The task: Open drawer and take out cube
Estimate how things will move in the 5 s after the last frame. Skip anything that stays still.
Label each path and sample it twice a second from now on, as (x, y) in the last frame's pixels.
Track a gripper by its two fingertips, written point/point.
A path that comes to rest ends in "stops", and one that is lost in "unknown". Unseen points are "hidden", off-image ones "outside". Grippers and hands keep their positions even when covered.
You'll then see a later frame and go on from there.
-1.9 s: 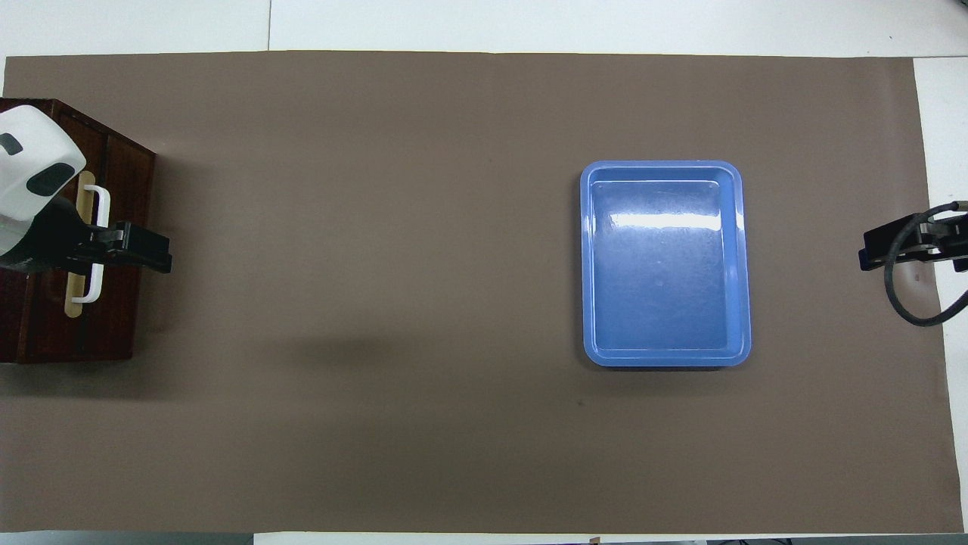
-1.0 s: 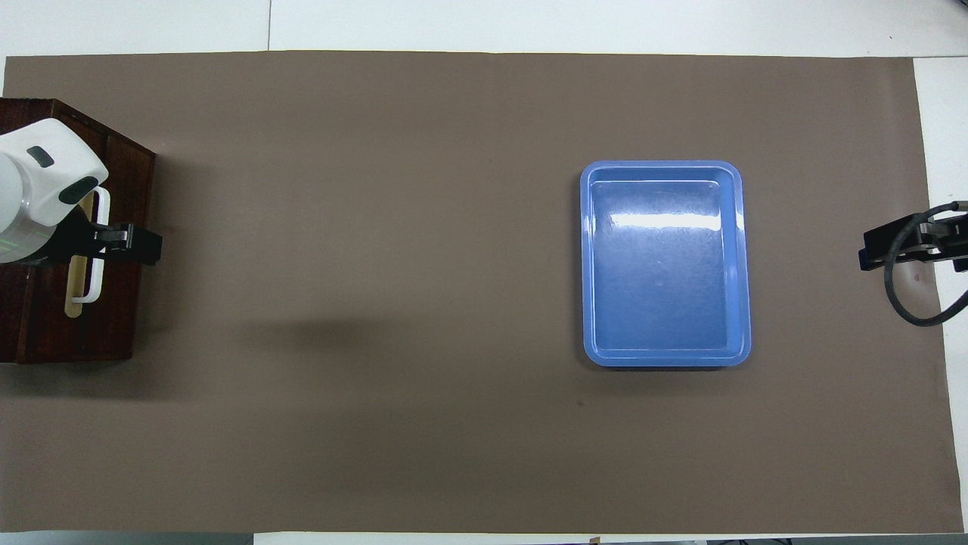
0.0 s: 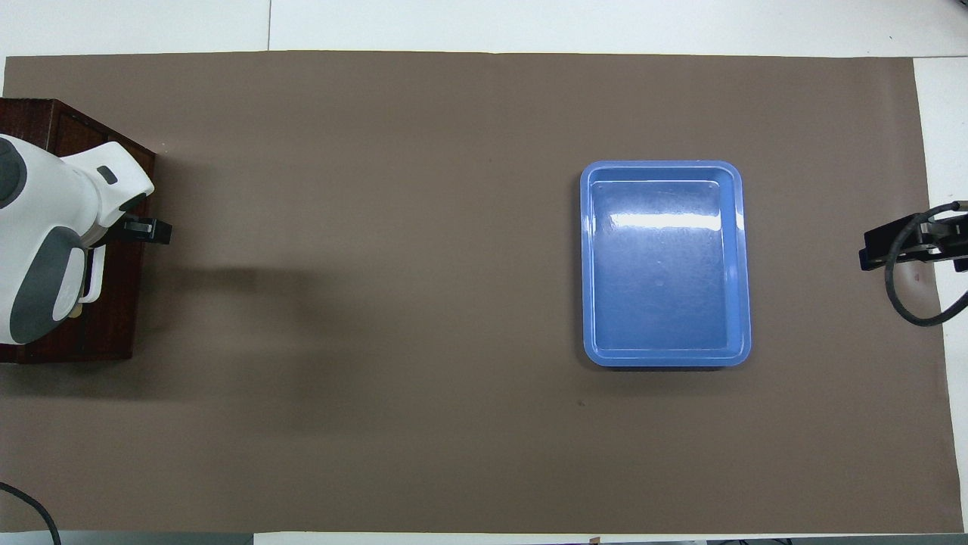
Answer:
wooden drawer with white handle: (30, 236) (31, 236) (39, 236) (75, 237) (106, 238) stops
robot's left gripper: (151, 232)/(80, 222) (160, 243)/(93, 234) (179, 244)/(113, 232) (220, 247)/(158, 230) (246, 253)/(184, 234) (239, 231)/(169, 219) (182, 174)/(111, 203) (81, 164)/(45, 228) (67, 203)/(53, 270) (79, 198)/(76, 264) (91, 202)/(89, 265)
robot's right gripper: (957, 261)/(869, 259) (959, 257)/(870, 255) (961, 256)/(872, 254) (961, 256)/(872, 254) (961, 255)/(872, 255) (961, 255)/(872, 255) (961, 255)/(872, 255) (960, 256)/(872, 256) (957, 260)/(869, 260) (917, 283)/(837, 279) (883, 322)/(808, 302)

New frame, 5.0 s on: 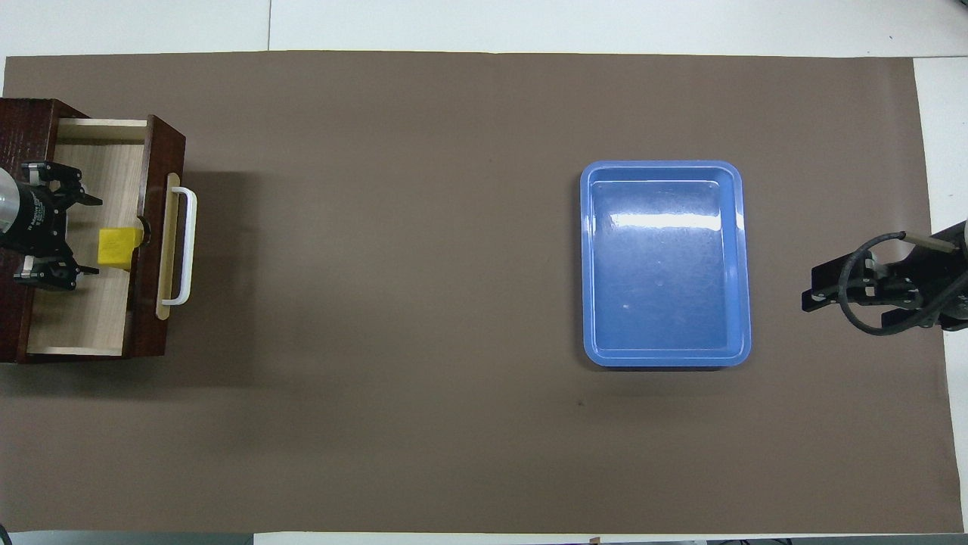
yellow cube: (119, 247) (119, 247) (119, 244) (111, 237) (116, 221) (231, 222) (310, 232) (321, 229) (330, 232) (340, 237) (346, 241)
robot's left gripper: (91, 202)/(89, 265) (104, 210)/(101, 271) (109, 225)/(108, 260) (99, 217)/(98, 253) (94, 196)/(87, 238) (214, 197)/(211, 240) (298, 210)/(301, 250) (300, 208)/(305, 249) (307, 211)/(311, 252) (318, 217)/(322, 257) (321, 220)/(325, 260)
robot's right gripper: (883, 322)/(808, 302) (854, 345)/(782, 314) (811, 366)/(748, 315) (712, 348)/(667, 284) (588, 306)/(571, 235) (464, 295)/(466, 225) (409, 315)/(413, 243) (391, 322)/(385, 250) (362, 278)/(355, 209) (344, 283)/(336, 214) (353, 282)/(347, 215)

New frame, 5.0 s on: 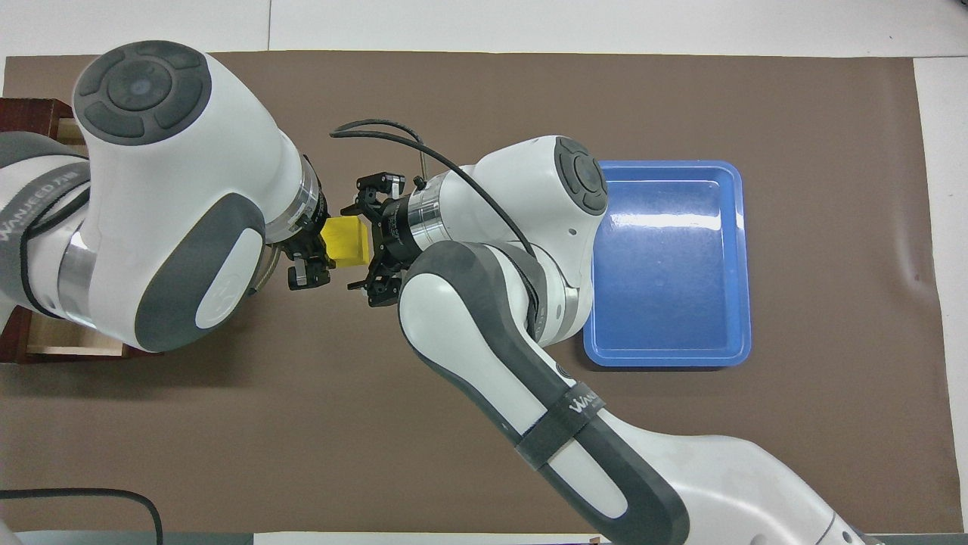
wooden drawer with white handle: (106, 238) (106, 238) (106, 238) (106, 238) (106, 238) (106, 238) (97, 238) (43, 236) (30, 236) stops
yellow cube: (346, 241) (345, 241) (348, 238) (352, 229) (384, 203) (544, 179) (631, 226) (683, 264) (667, 268) stops
robot's left gripper: (321, 220)/(325, 260) (321, 221)/(325, 261) (324, 218)/(328, 258) (322, 212)/(327, 259) (263, 199)/(268, 264) (197, 206)/(199, 267) (152, 201)/(146, 263) (74, 202)/(66, 265) (65, 202)/(57, 265) (71, 196)/(57, 260) (79, 203)/(48, 268)
robot's right gripper: (353, 282)/(347, 215) (348, 271)/(345, 224) (350, 263)/(349, 223) (355, 258)/(354, 218) (390, 228)/(392, 189) (549, 200)/(547, 165) (624, 243)/(619, 210) (680, 281)/(674, 250) (662, 283)/(657, 253) stops

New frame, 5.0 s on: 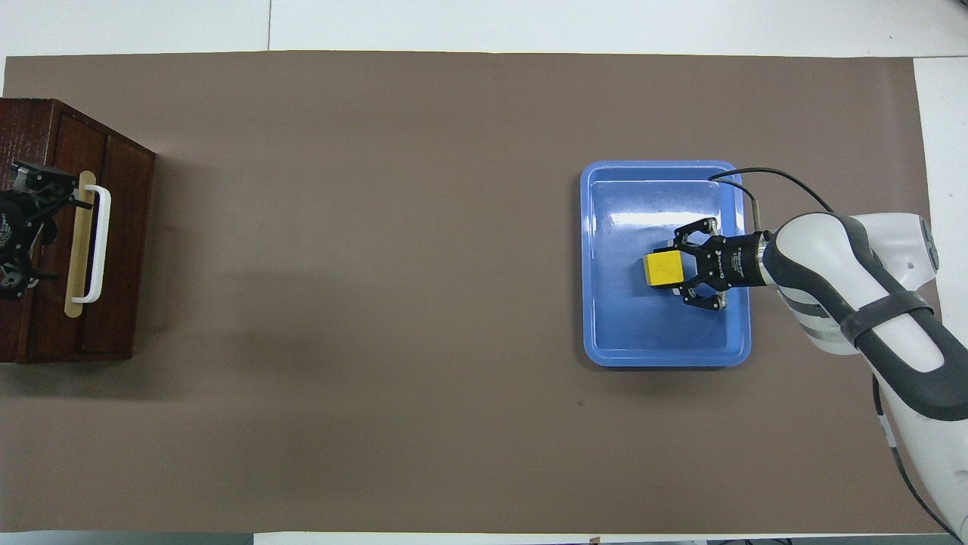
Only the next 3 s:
robot's left gripper: (79, 203)/(48, 268) (118, 231)/(58, 281) (127, 243)/(59, 276) (158, 249)/(87, 275) (156, 240)/(81, 253) (162, 248)/(89, 251) (162, 254)/(86, 255)
robot's right gripper: (659, 283)/(655, 252) (662, 294)/(655, 242) (662, 282)/(653, 225) (755, 283)/(707, 230) (876, 255)/(797, 252) (924, 297)/(838, 307) (934, 290)/(850, 296)

